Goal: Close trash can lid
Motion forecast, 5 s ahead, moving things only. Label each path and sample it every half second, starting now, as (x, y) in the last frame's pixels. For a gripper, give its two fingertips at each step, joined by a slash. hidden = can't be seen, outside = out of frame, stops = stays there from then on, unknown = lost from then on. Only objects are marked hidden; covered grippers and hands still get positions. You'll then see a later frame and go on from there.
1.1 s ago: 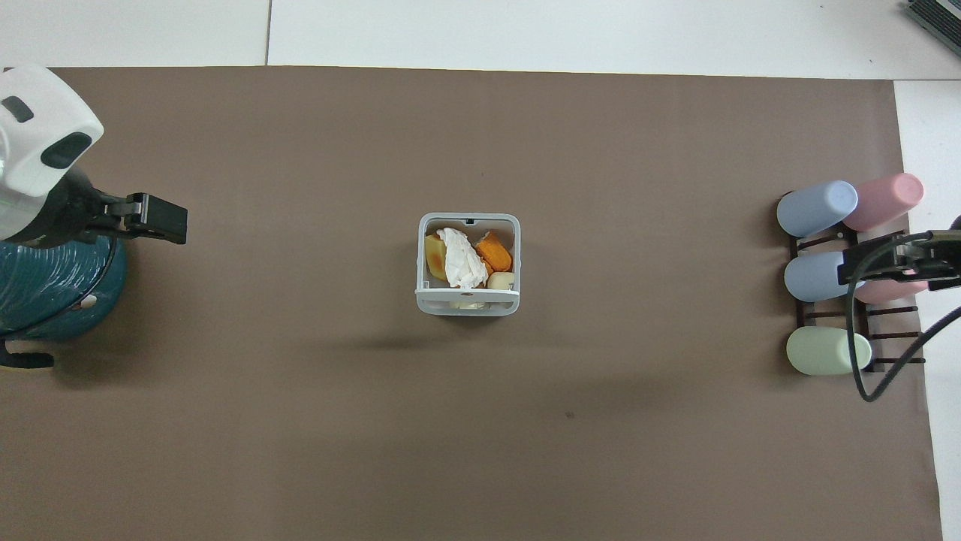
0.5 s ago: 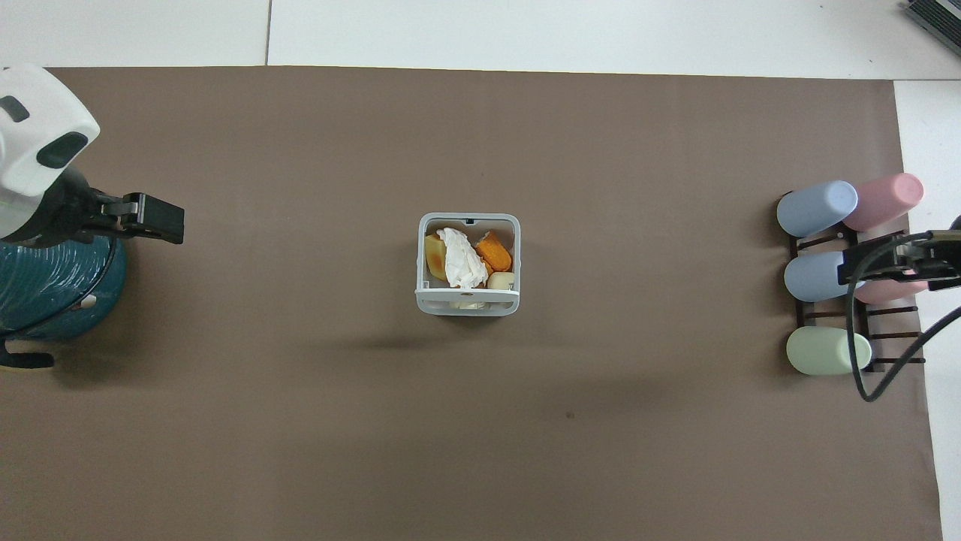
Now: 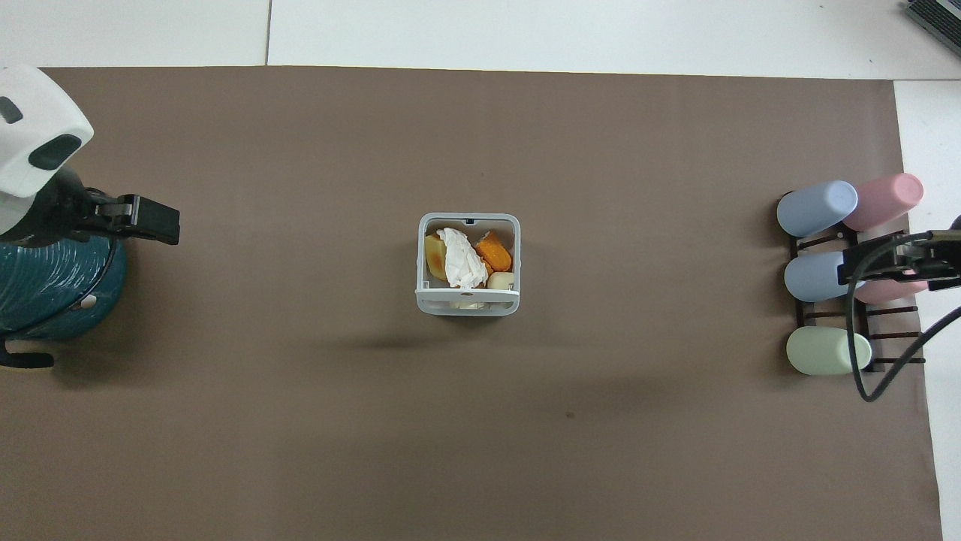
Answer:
white trash can lid: (468, 299) (468, 299) (468, 299) (468, 299) (468, 299) (468, 299) (468, 299) (468, 290) (468, 277) (468, 270) (468, 264)
robot's left gripper: (169, 232)/(84, 230) (182, 232)/(98, 232) (322, 270)/(246, 280) (368, 283)/(330, 296) (408, 319)/(407, 320) (450, 326)/(450, 326) (463, 299)/(463, 299) (464, 284)/(464, 284) (468, 254)/(467, 255) (456, 223)/(455, 223) (461, 217)/(461, 217)

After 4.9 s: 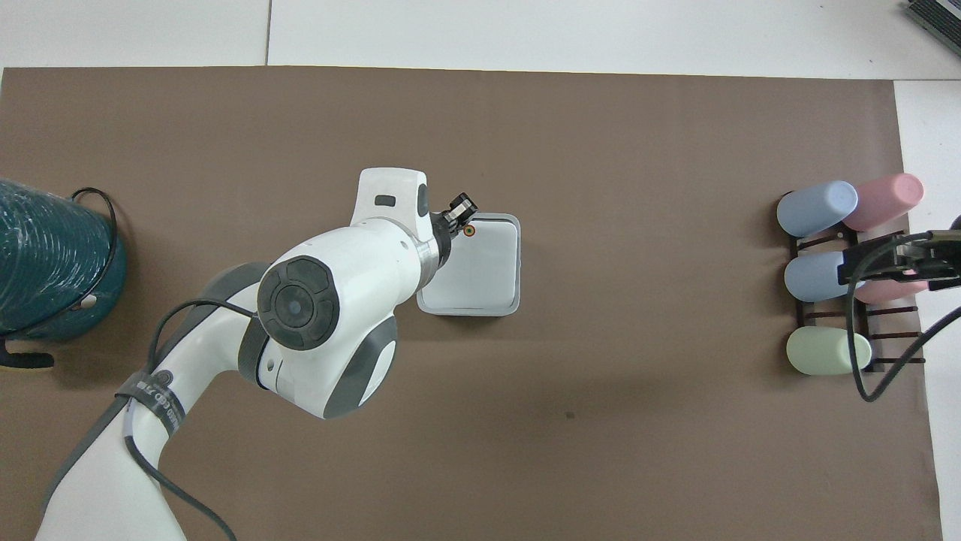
robot's left gripper: (460, 218)/(459, 218) (467, 210)/(467, 210) (469, 207)/(469, 208) (469, 208)/(469, 208) (469, 214)/(469, 214) (443, 206)/(443, 207) (309, 202)/(309, 202) (160, 241)/(160, 241) (125, 257)/(124, 257) (136, 258)/(109, 258) (161, 254)/(72, 252)

